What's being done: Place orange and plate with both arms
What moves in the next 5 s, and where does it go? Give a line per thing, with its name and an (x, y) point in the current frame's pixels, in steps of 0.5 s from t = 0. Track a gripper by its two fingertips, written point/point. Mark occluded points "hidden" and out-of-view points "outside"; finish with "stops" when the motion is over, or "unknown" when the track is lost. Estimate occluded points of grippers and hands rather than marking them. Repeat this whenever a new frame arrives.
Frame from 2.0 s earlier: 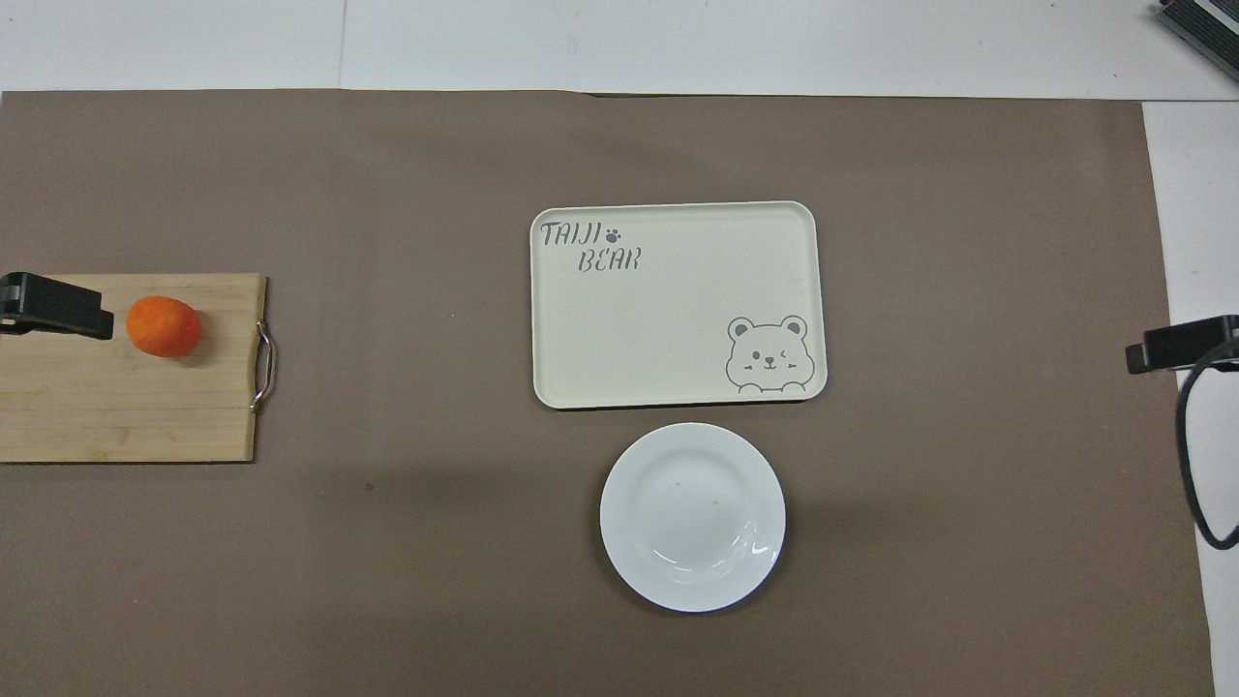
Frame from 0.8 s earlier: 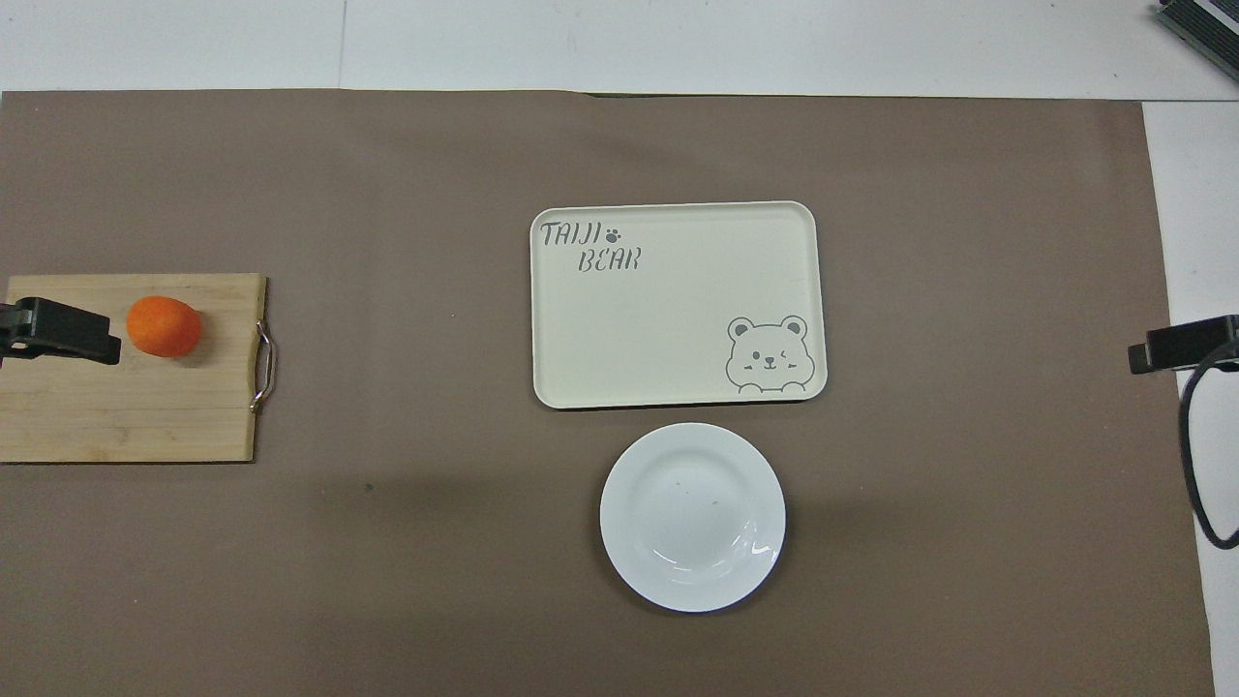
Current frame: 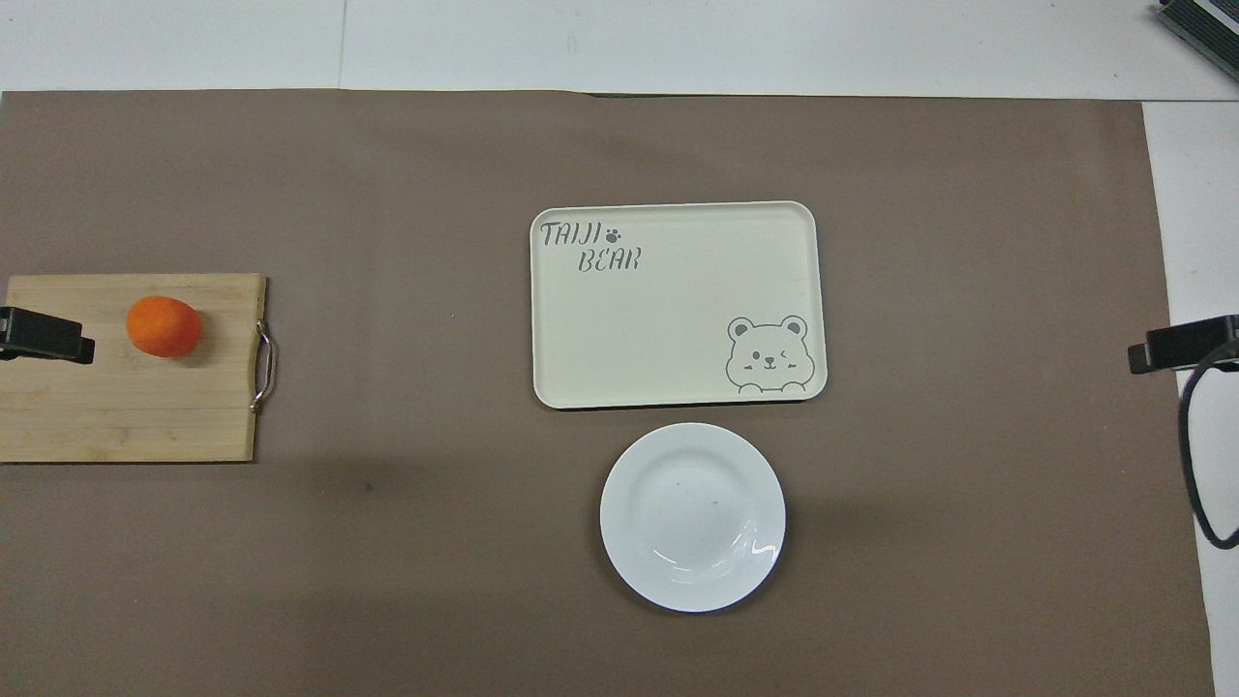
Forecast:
orange: (163, 325) (163, 325) (163, 325) (163, 325) (163, 325) (163, 325) (105, 303) (63, 304) (46, 305) (129, 306) (287, 337)
robot's left gripper: (79, 350)/outside (80, 342)/outside (122, 320)/(36, 322) (154, 312)/(76, 314) (198, 325)/(127, 326) (198, 332)/(145, 334) (151, 311)/(91, 315) (114, 315)/(46, 319) (90, 317)/(15, 322) (184, 314)/(108, 320) (344, 342)/(268, 355)

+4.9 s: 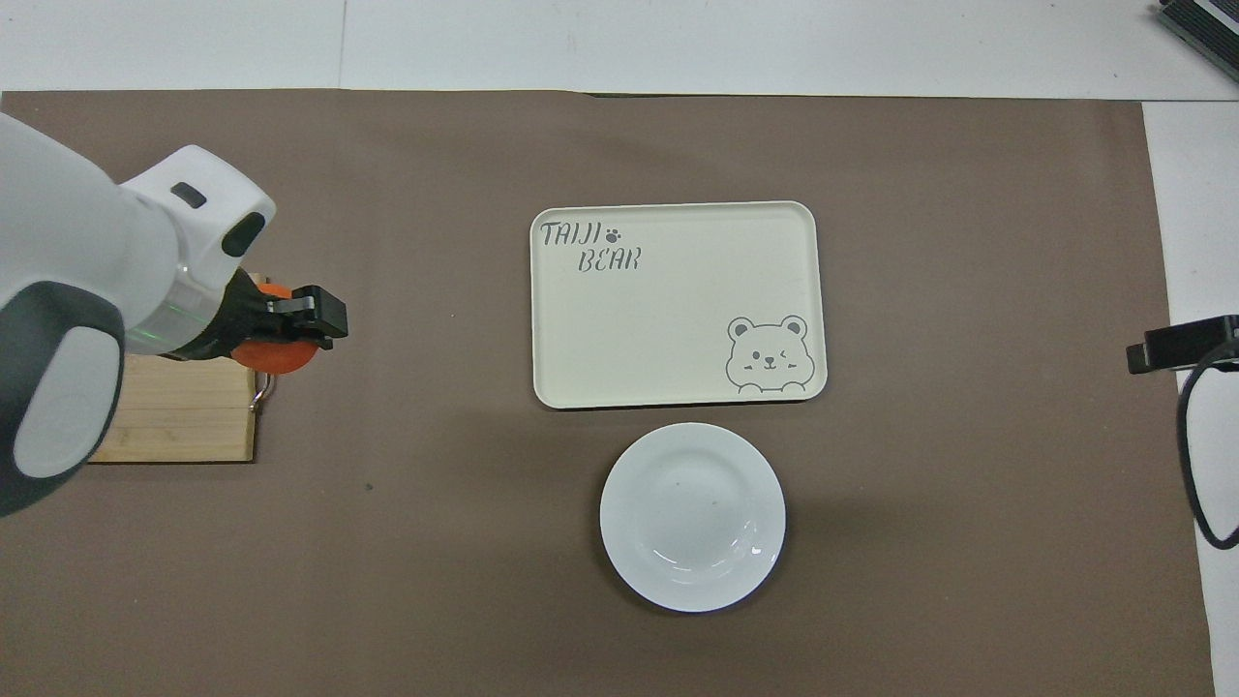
orange: (271, 329) (406, 393) (539, 444) hidden hidden hidden (699, 530) stops
robot's left gripper: (324, 336)/(249, 348) (460, 396)/(386, 411) (583, 435)/(514, 450) (674, 470)/(614, 480) (709, 503)/(652, 510) (721, 527)/(667, 532) (720, 507)/(650, 517) (656, 417)/(581, 435) (504, 345)/(425, 360) (344, 312)/(261, 322) (275, 295)/(187, 304)
robot's right gripper: outside/(1138, 360) outside/(1138, 360) outside/(1138, 360) outside/(1138, 360) outside/(1138, 360) outside/(1138, 361) outside/(1133, 350) (1176, 358)/(1082, 359) (1052, 377)/(983, 369) (949, 433)/(905, 433) (906, 469)/(873, 472)

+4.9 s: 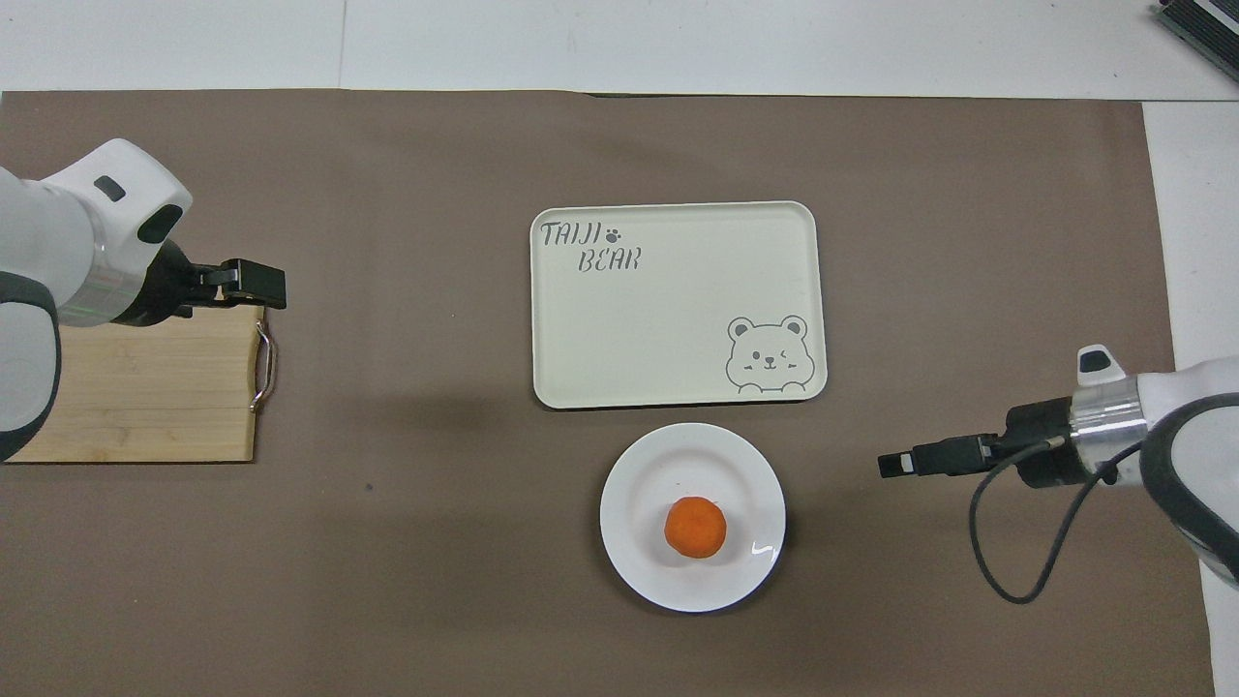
orange: (695, 527) (695, 527) (695, 527) (695, 527) (695, 527) (691, 527) (685, 520) (682, 481) (677, 406) (669, 317) (661, 277)
white round plate: (693, 517) (693, 517) (693, 517) (693, 517) (693, 517) (691, 516) (687, 508) (684, 469) (680, 395) (673, 310) (664, 271)
robot's left gripper: (278, 297)/(190, 306) (272, 302)/(184, 310) (260, 296)/(169, 304) (159, 298)/(61, 302) (131, 311)/(23, 311) stops
robot's right gripper: (918, 462)/(882, 465) (874, 489)/(846, 490) (827, 504)/(803, 508) (779, 519)/(754, 520) (776, 536)/(752, 535) (759, 541)/(750, 539) (755, 531)/(754, 531) (752, 503)/(751, 503) (751, 438)/(750, 437) (735, 328)/(734, 327) (730, 303)/(729, 302)

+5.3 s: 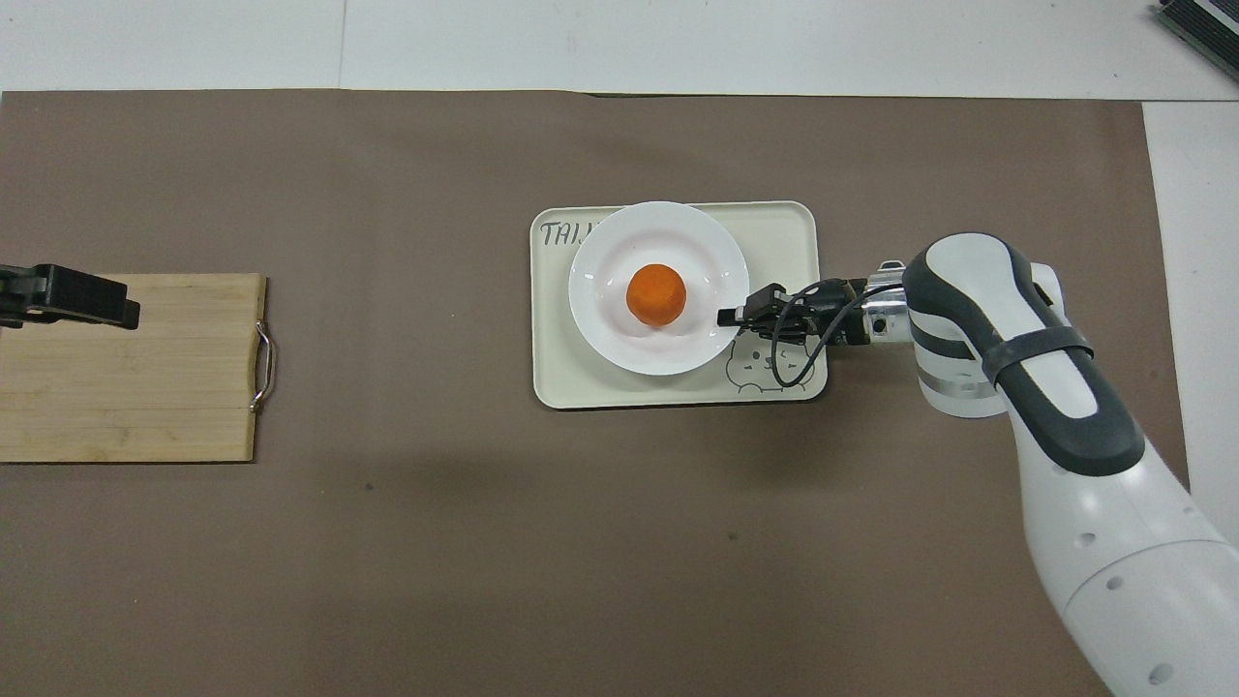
robot's right gripper: (722, 321)/(721, 320) (732, 333)/(723, 323) (795, 323)/(761, 302) (903, 309)/(853, 293) (1001, 318)/(930, 301) (1096, 362)/(1008, 352) (1173, 393)/(1081, 388) outside/(1149, 344) outside/(1142, 324) stops

